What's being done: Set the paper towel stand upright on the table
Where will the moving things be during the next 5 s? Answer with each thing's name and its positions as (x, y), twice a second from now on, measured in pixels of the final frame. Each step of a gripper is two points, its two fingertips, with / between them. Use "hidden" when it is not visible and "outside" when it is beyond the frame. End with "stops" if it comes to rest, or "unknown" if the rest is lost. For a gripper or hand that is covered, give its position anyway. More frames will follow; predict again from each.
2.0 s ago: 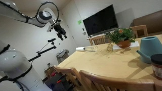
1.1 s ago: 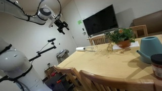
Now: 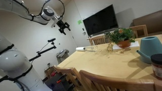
gripper: (70, 31)/(66, 35) (74, 29)/(70, 33) (79, 29)/(75, 33) (80, 29)/(76, 34) (81, 31)/(77, 35) (83, 34)/(79, 38) (84, 38)/(80, 41) (84, 39)/(80, 42) (84, 42)/(81, 45) (84, 45)/(81, 48) (85, 45)/(82, 47)

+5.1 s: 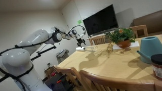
gripper: (85, 45)/(82, 48) (85, 45)/(82, 48) (86, 46)/(83, 49) (88, 47)/(85, 49) (88, 48)/(86, 50) (88, 48)/(86, 50) stops

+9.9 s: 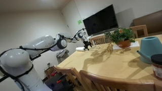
gripper: (92, 47)/(89, 50) (92, 47)/(89, 50) (92, 47)/(90, 50) (93, 47)/(90, 50) (94, 48)/(91, 50) (94, 48)/(91, 50) (94, 46)/(92, 49) (95, 46)/(93, 49) (96, 47)/(94, 50) (96, 48)/(95, 50) (96, 49)/(96, 49)

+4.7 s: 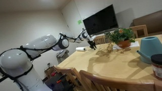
wire paper towel stand: (94, 47) (92, 46) (91, 46) (89, 44) (87, 42) (84, 43) (83, 46) (83, 47) (83, 47) (82, 49) (81, 52)
gripper: (96, 48)/(95, 50) (96, 49)/(96, 49) (94, 49)/(94, 49) (93, 45)/(93, 46) (93, 44)/(93, 44) (91, 46)/(91, 47) (89, 50)/(89, 50) (88, 51)/(88, 51) (88, 51)/(88, 52) (89, 52)/(88, 53) (90, 52)/(88, 54)

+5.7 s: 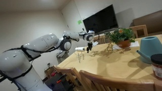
gripper: (91, 50)/(88, 53) (90, 50)/(88, 53) (89, 49)/(87, 52) (88, 47)/(87, 50) (88, 46)/(87, 49) (88, 47)/(86, 50) (83, 45)/(82, 47) (82, 43)/(81, 45) (83, 43)/(81, 45) (82, 44)/(80, 47) (80, 42)/(78, 44)

